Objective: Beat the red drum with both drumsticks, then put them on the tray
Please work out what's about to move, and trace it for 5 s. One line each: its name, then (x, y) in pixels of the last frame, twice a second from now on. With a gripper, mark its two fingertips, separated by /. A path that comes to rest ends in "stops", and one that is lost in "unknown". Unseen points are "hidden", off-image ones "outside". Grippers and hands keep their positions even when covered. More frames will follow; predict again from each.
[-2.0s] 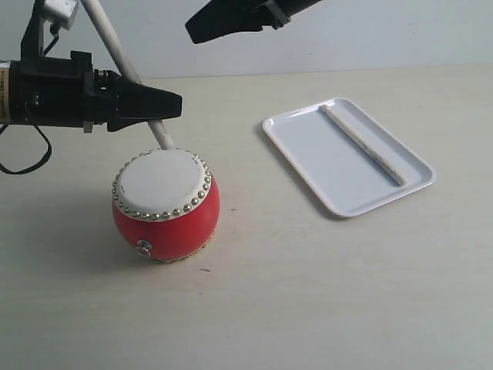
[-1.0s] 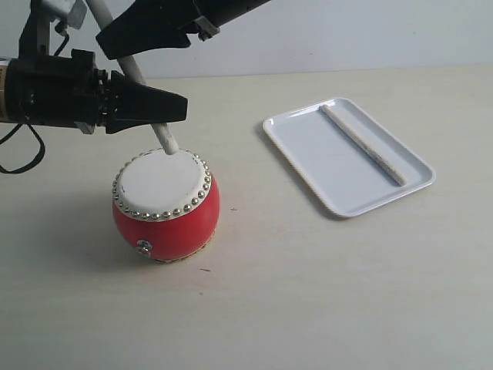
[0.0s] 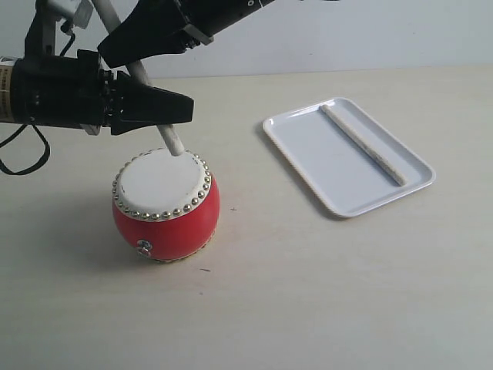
white wooden drumstick: (139, 76) (141, 72) (246, 63) (319, 87) (331, 137) (326, 147) (325, 153) (322, 161) (316, 165) stops
robot's left gripper: (195, 111)/(197, 113) (193, 109)/(199, 114) (127, 89)/(135, 84) (110, 72)/(111, 72) (74, 65)/(74, 65) (74, 65)/(74, 65) (74, 65)/(74, 65) (74, 63)/(74, 63) (105, 63)/(105, 63) (77, 68)/(77, 68) (71, 77)/(72, 77)
robot's right gripper: (102, 59)/(108, 56) (102, 55)/(109, 53) (195, 61)/(205, 57) (306, 101)/(316, 96) (320, 145)/(328, 141) (318, 158)/(327, 154) (317, 156)/(326, 152) (311, 155)/(330, 146) (301, 107)/(317, 100) (287, 70)/(287, 70) (317, 65)/(317, 65)

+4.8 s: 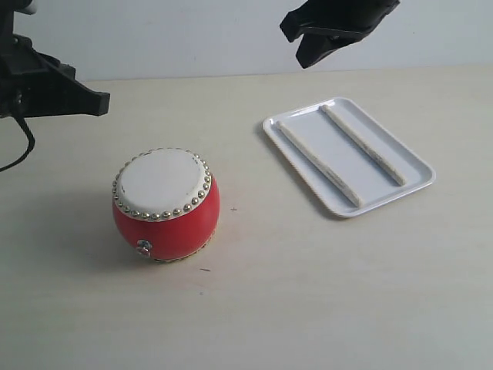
robot's left gripper: (72, 76)/(72, 76) (71, 76)/(72, 76) (62, 59)/(63, 59) outside outside outside outside outside outside stops
robot's right gripper: (302, 60)/(303, 60) (318, 70)/(318, 70) stops

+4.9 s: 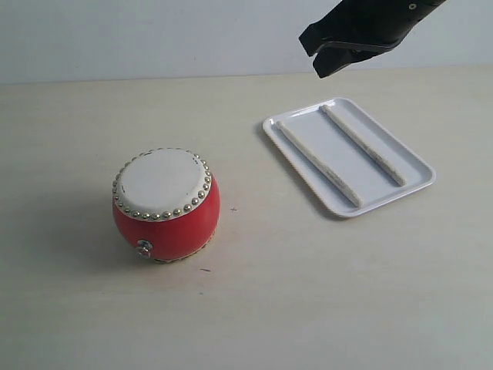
robot's right gripper: (317, 70)/(318, 70) (317, 70)/(318, 70) (371, 47)/(371, 47) outside outside outside outside outside outside stops

